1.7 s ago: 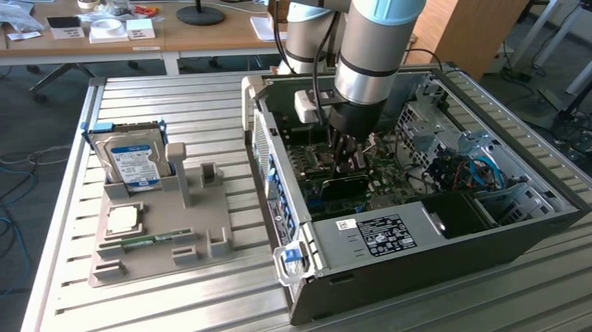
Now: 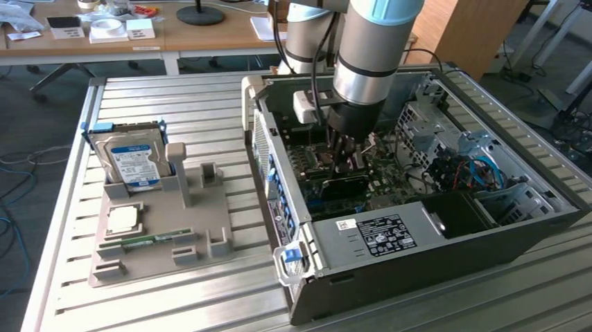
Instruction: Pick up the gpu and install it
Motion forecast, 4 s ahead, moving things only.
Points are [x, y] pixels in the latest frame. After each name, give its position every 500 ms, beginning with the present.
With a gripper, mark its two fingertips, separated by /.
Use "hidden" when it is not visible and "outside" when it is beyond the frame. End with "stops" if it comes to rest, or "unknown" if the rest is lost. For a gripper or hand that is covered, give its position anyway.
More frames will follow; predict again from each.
gripper: [335, 176]/[336, 176] [335, 176]/[336, 176] [336, 174]/[336, 175] [337, 170]/[337, 170] [339, 165]/[339, 165] [340, 161]/[340, 161] [341, 157]/[342, 157] [343, 154]/[343, 154] [344, 151]/[345, 152]

